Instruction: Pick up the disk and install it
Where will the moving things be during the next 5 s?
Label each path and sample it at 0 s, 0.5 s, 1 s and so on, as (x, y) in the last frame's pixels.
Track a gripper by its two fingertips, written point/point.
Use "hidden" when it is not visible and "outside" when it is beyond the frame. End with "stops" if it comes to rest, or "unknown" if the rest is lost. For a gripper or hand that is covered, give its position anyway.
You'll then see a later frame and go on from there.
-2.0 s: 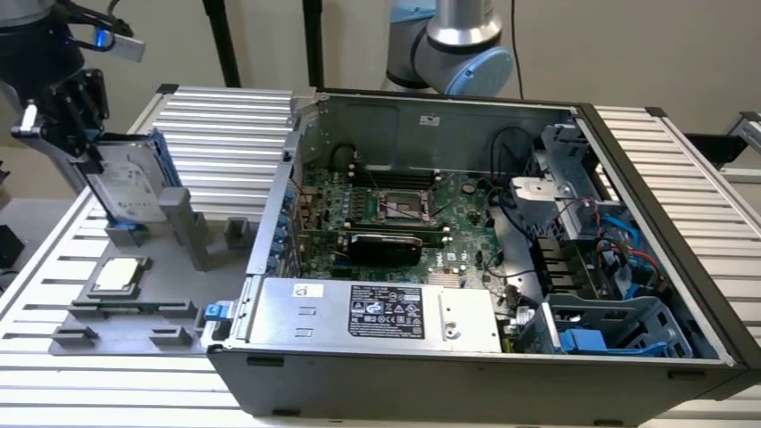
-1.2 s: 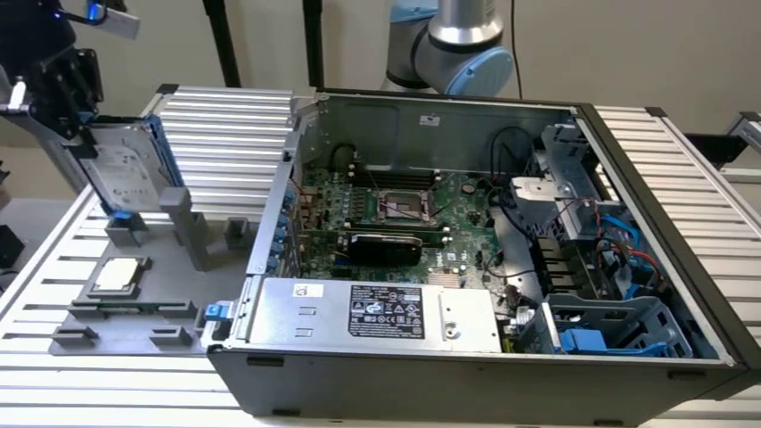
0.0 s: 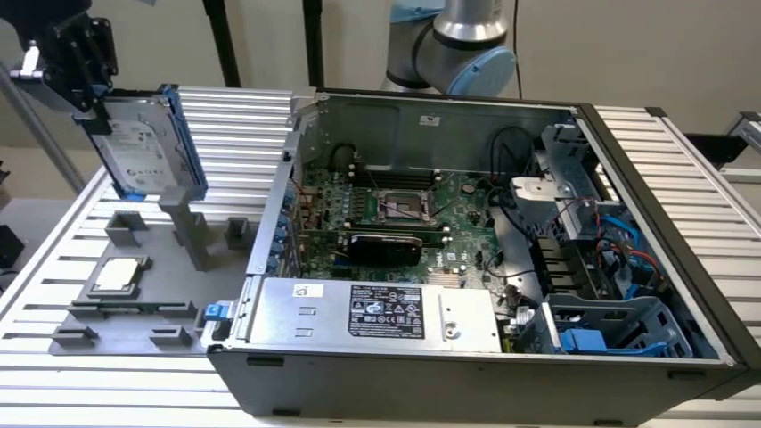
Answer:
hard drive in blue caddy: (147, 145) (160, 135) (172, 123) (184, 106) (195, 89) (208, 72) (225, 65) (243, 61) (263, 62) (284, 63) (304, 66)
black two-finger gripper: (100, 134)/(106, 125) (114, 124)/(120, 114) (127, 110)/(133, 101) (138, 91)/(144, 82) (150, 72)/(156, 64) (164, 52)/(169, 45) (183, 42)/(187, 35) (202, 36)/(206, 29) (223, 38)/(227, 31) (244, 40)/(247, 33) (265, 44)/(267, 37)

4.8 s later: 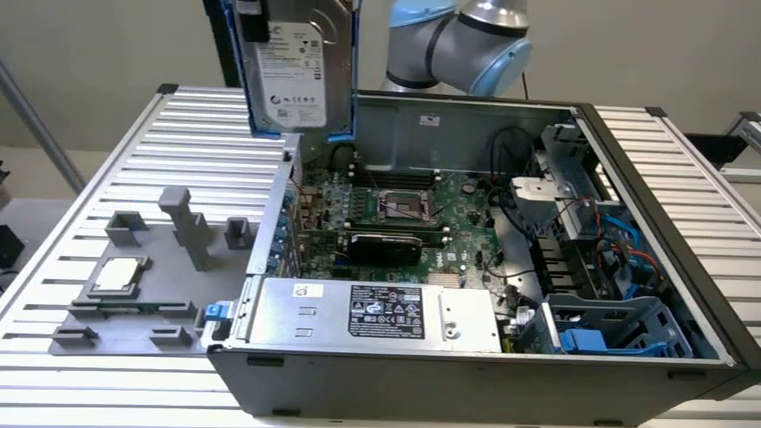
hard drive in blue caddy: (296, 64) (316, 69) (336, 75) (356, 80) (381, 84) (408, 88) (434, 93) (460, 98) (489, 107) (514, 116) (535, 126)
black two-finger gripper: (257, 42)/(259, 34) (277, 48)/(279, 41) (298, 55)/(300, 47) (319, 62)/(320, 53) (346, 68)/(346, 59) (373, 72)/(372, 64) (401, 77)/(400, 69) (424, 84)/(422, 74) (456, 93)/(453, 83) (482, 103)/(478, 93) (505, 113)/(501, 102)

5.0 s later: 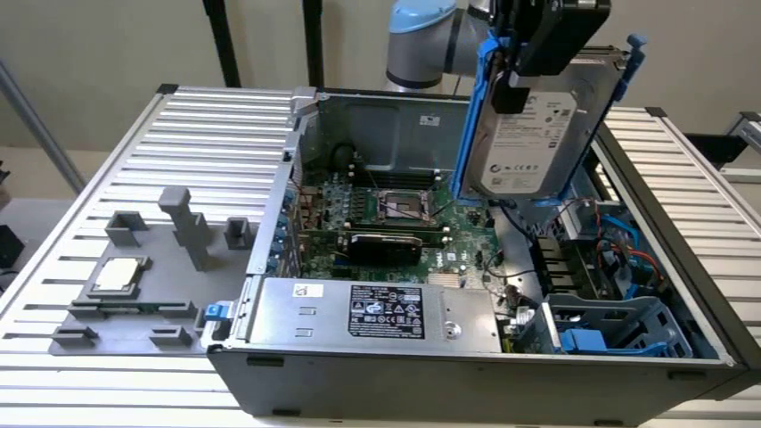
hard drive in blue caddy: (535, 126) (553, 140) (571, 156) (591, 175) (611, 197) (632, 216) (654, 229) (676, 238) (684, 242) stops
black two-finger gripper: (505, 113)/(501, 102) (523, 129)/(518, 116) (541, 145)/(535, 132) (559, 164)/(552, 150) (580, 186)/(572, 170) (606, 205)/(598, 188) (639, 218)/(629, 201) (667, 229)/(655, 211) (678, 233)/(666, 216) stops

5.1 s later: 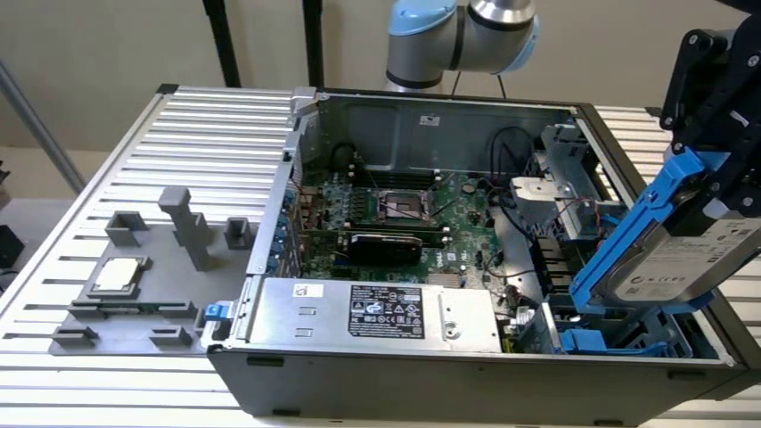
hard drive in blue caddy: (687, 244) (687, 244) (684, 248) (680, 252) (675, 257) (671, 261) (667, 265) (662, 269) (658, 271) (654, 273) (651, 275)
black two-finger gripper: (683, 235)/(671, 218) (682, 236)/(670, 218) (678, 240)/(666, 222) (673, 244)/(662, 226) (668, 249)/(657, 231) (663, 254)/(652, 236) (658, 258)/(648, 240) (654, 261)/(643, 243) (650, 263)/(639, 245) (646, 264)/(636, 247) (643, 265)/(633, 248)

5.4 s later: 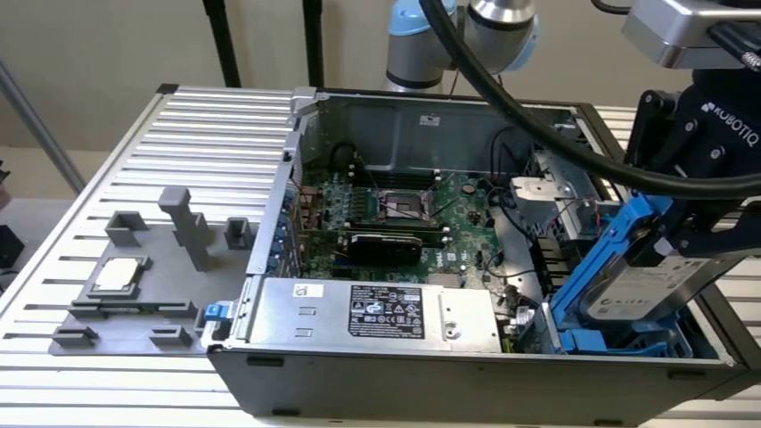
hard drive in blue caddy: (648, 276) (643, 279) (639, 281) (635, 284) (631, 289) (627, 294) (623, 298) (619, 303) (615, 309) (611, 315) (607, 323)
black two-finger gripper: (640, 266)/(630, 250) (636, 270)/(626, 253) (632, 274)/(622, 257) (628, 277)/(618, 260) (623, 283)/(613, 266) (617, 288)/(608, 272) (611, 294)/(603, 278) (605, 300)/(597, 284) (600, 306)/(592, 290) (596, 312)/(588, 296) (592, 319)/(584, 304)

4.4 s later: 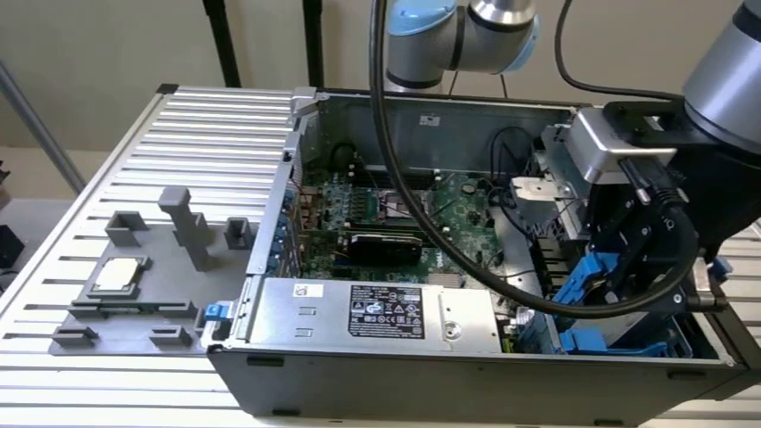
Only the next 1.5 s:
hard drive in blue caddy: (612, 314) (608, 321) (603, 328) (599, 334)
black two-finger gripper: (597, 310)/(589, 295) (593, 318)/(585, 302) (588, 325)/(581, 309) (585, 331)/(578, 315)

